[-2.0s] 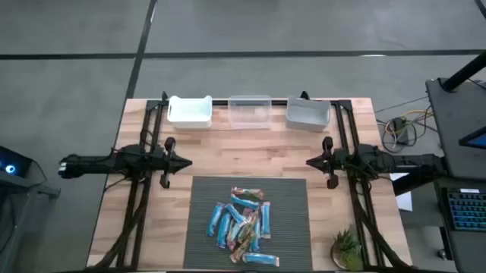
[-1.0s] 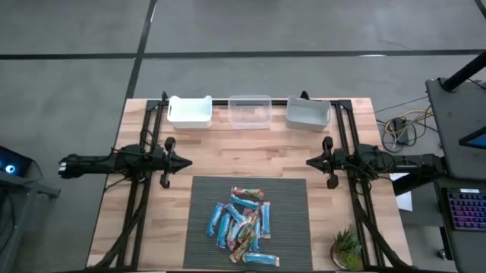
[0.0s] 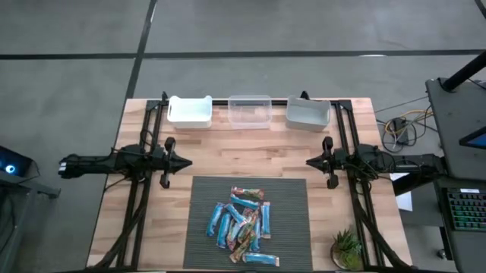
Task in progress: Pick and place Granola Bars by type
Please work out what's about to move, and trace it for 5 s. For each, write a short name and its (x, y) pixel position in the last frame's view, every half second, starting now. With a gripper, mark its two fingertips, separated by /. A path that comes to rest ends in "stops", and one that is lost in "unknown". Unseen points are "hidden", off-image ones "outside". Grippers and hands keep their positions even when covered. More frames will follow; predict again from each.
robot's left gripper: (194, 166)/(194, 166) (194, 166)/(194, 166) (194, 164)/(194, 164) (192, 160)/(192, 160) (187, 154)/(187, 154) (182, 146)/(182, 146) (192, 141)/(192, 141) (197, 141)/(197, 141) (201, 145)/(201, 145) (200, 148)/(200, 148) (200, 149)/(200, 149)
robot's right gripper: (306, 162)/(306, 162) (306, 162)/(306, 162) (306, 162)/(306, 162) (308, 159)/(308, 158) (313, 150)/(313, 150) (319, 141)/(319, 141) (317, 132)/(317, 132) (298, 135)/(298, 135) (281, 145)/(281, 145) (274, 152)/(274, 151) (269, 167)/(269, 167)

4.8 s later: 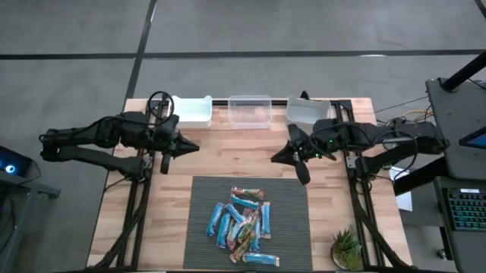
robot's right gripper: (271, 161)/(271, 160) (265, 174)/(265, 174) (261, 176)/(261, 176) (260, 173)/(260, 173) (258, 173)/(258, 172) (254, 177)/(254, 176) (250, 184)/(251, 181) (249, 186)/(251, 177) (251, 186)/(252, 178) (251, 186)/(252, 179) (251, 191)/(252, 181)

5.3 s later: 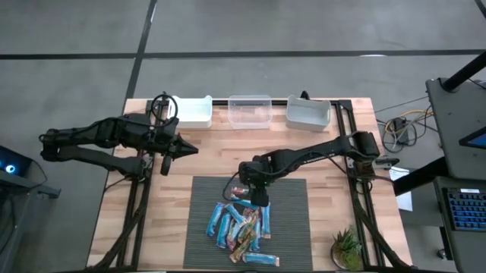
robot's right gripper: (252, 193)/(252, 183) (253, 194)/(253, 185) (253, 194)/(253, 184) (256, 195)/(256, 185) (254, 198)/(255, 188) (254, 198)/(254, 188) (257, 198)/(257, 188) (257, 198)/(257, 188) (257, 196)/(257, 190) stops

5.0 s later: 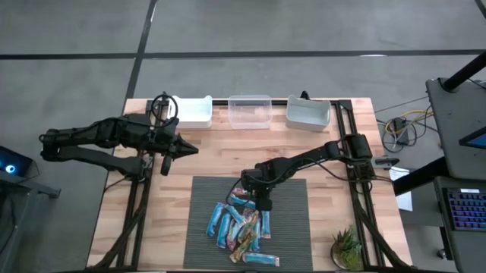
brown and pink wrapped granola bar: (248, 193) (240, 182) (232, 171) (225, 156) (221, 127) (220, 108) (220, 97) (220, 86) (216, 85) (209, 83) (200, 87)
robot's left gripper: (199, 151)/(199, 151) (199, 151)/(199, 151) (198, 151)/(198, 151) (193, 147)/(193, 147) (189, 146)/(189, 146) (187, 145)/(187, 145) stops
robot's right gripper: (257, 195)/(257, 192) (251, 193)/(251, 191) (245, 182)/(245, 179) (233, 161)/(233, 159) (229, 130)/(230, 128) (231, 117)/(232, 115) (229, 107)/(230, 106) (227, 98)/(229, 96) (222, 97)/(223, 95) (214, 95)/(216, 93) (203, 96)/(204, 95)

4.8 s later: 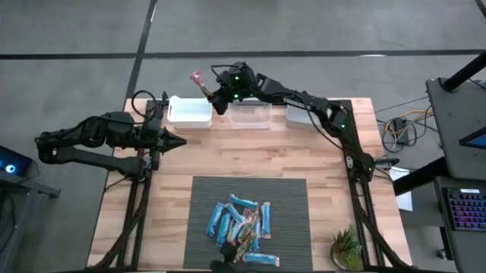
brown and pink wrapped granola bar: (202, 86) (197, 88) (199, 90) (200, 91) (197, 93) (196, 94) (196, 96) (196, 98) (197, 100) (195, 108) (195, 114)
robot's right gripper: (208, 97)/(209, 96) (203, 97)/(204, 95) (205, 98)/(206, 97) (205, 100)/(206, 98) (203, 102)/(204, 100) (201, 104)/(202, 102) (202, 106)/(203, 105) (202, 109)/(203, 107) stops

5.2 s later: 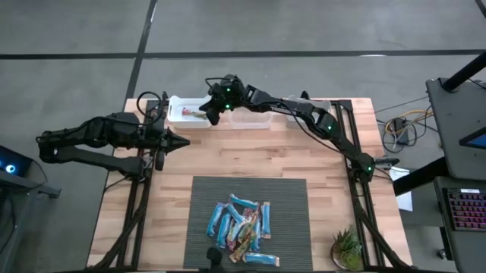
robot's left gripper: (191, 142)/(191, 142) (191, 142)/(191, 142) (191, 142)/(191, 142) (192, 145)/(192, 145) (197, 146)/(197, 146) (198, 148)/(198, 148) (209, 148)/(209, 148) (215, 155)/(215, 155) (216, 157)/(215, 159) (219, 160)/(217, 168) (213, 180)/(212, 186)
robot's right gripper: (200, 108)/(200, 108) (209, 118)/(209, 118) (219, 136)/(219, 136) (232, 152)/(232, 152) (248, 164)/(248, 164) (259, 162)/(259, 162) (269, 163)/(269, 163) stops

